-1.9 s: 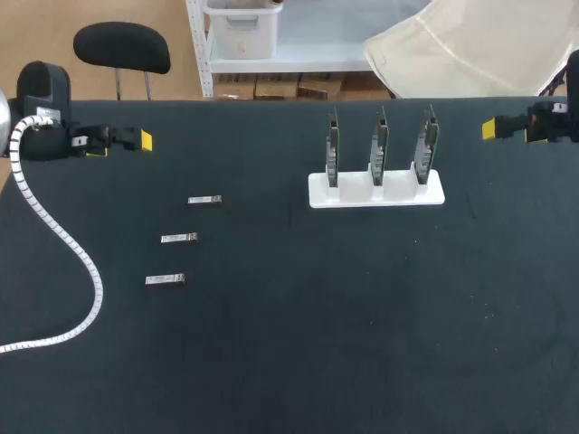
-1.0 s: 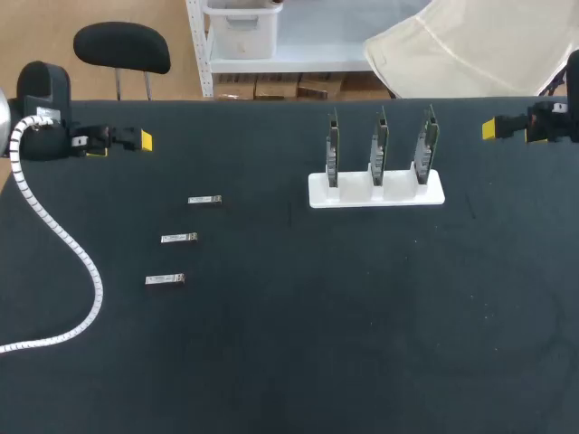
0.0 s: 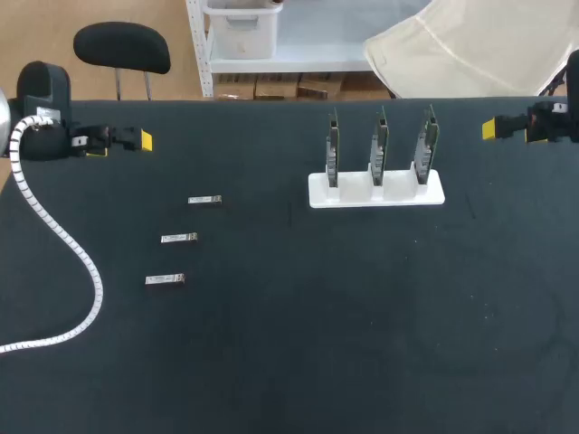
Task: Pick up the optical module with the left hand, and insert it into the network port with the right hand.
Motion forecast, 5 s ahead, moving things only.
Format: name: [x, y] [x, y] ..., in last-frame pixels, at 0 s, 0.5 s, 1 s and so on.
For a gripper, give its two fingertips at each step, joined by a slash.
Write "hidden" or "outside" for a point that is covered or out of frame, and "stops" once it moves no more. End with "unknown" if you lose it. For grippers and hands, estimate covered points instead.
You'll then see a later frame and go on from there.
robot's left gripper: [106, 150]/[147, 145] [105, 146]/[147, 154] [119, 148]/[151, 176] [121, 139]/[151, 162] [135, 131]/[159, 168] [173, 150]/[176, 193] [188, 161]/[187, 199] [193, 171]/[190, 211] [191, 175]/[190, 215] stops

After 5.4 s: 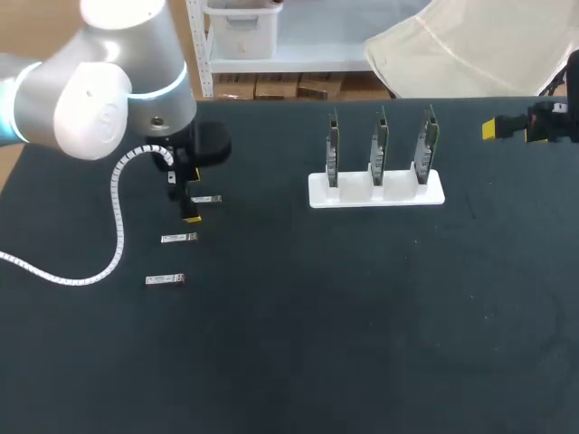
silver optical module: [204, 200] [204, 200] [205, 201] [209, 191] [219, 151] [223, 111] [220, 108] [258, 76] [296, 61] [316, 69] [330, 77]
robot's left gripper: [193, 181]/[194, 219] [193, 185]/[195, 222] [194, 192]/[194, 218] [195, 201]/[196, 207] [214, 152]/[215, 157] [211, 118]/[212, 122] [210, 119]/[211, 124] [262, 82]/[262, 87] [294, 78]/[295, 82] [318, 81]/[319, 85] [330, 90]/[330, 94]

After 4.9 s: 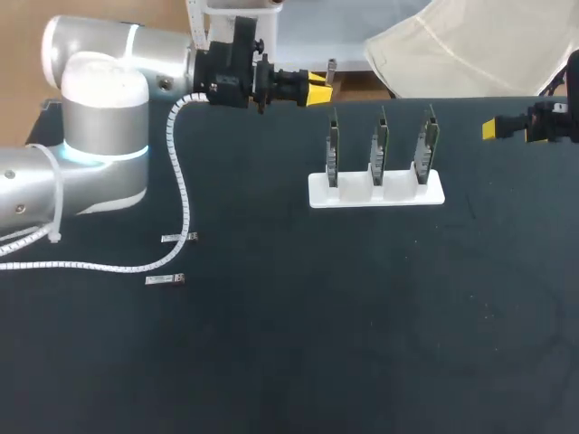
silver optical module: [329, 76] [332, 82] stops
robot's left gripper: [329, 88]/[329, 93] [332, 97]/[332, 101] [333, 100]/[333, 104] [337, 100]/[337, 104] [334, 97]/[333, 101] stops
robot's right gripper: [487, 134]/[526, 137] [487, 134]/[526, 137] [487, 134]/[526, 137] [487, 134]/[526, 137] [487, 134]/[526, 137] [490, 129]/[529, 130] [463, 96]/[493, 80] [433, 87]/[453, 70] [436, 86]/[446, 71] [409, 97]/[402, 68] [379, 87]/[371, 58]

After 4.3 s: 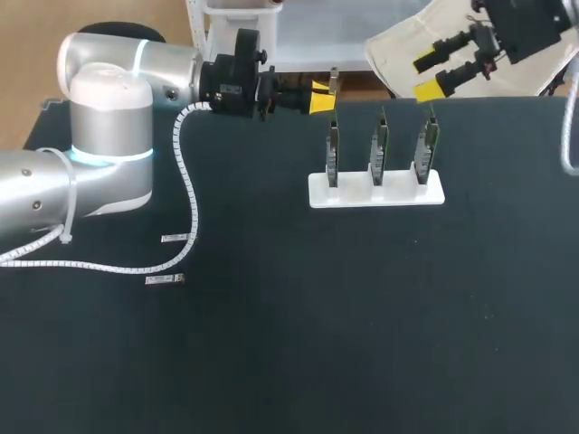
robot's left gripper: [333, 97]/[333, 101] [333, 97]/[333, 101] [333, 97]/[333, 101] [333, 97]/[333, 101] [333, 97]/[333, 101] [333, 97]/[333, 101] [333, 97]/[333, 101] [334, 97]/[334, 101] [334, 89]/[333, 109] [333, 86]/[332, 114] [313, 96]/[317, 126]
robot's right gripper: [416, 95]/[415, 69] [394, 93]/[385, 64] [366, 84]/[356, 57] [352, 87]/[343, 63] [341, 88]/[334, 65] [334, 88]/[328, 65] [332, 85]/[328, 68] [331, 79]/[330, 76] [334, 77]/[333, 74] [336, 77]/[335, 73] [339, 78]/[338, 74]

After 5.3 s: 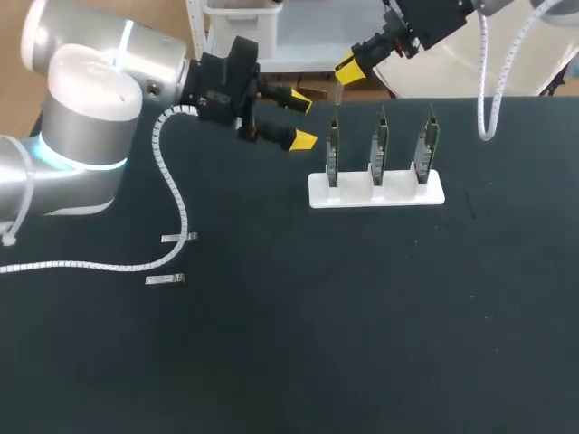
silver optical module: [339, 88] [340, 88] [343, 89] [345, 92] [342, 99] [336, 104] [333, 108] [333, 110] stops
robot's right gripper: [339, 78]/[338, 74] [340, 77]/[339, 73] [344, 78]/[343, 74] [345, 79]/[343, 75] [342, 91]/[340, 86] [338, 96]/[336, 91] [333, 100]/[331, 95] stops

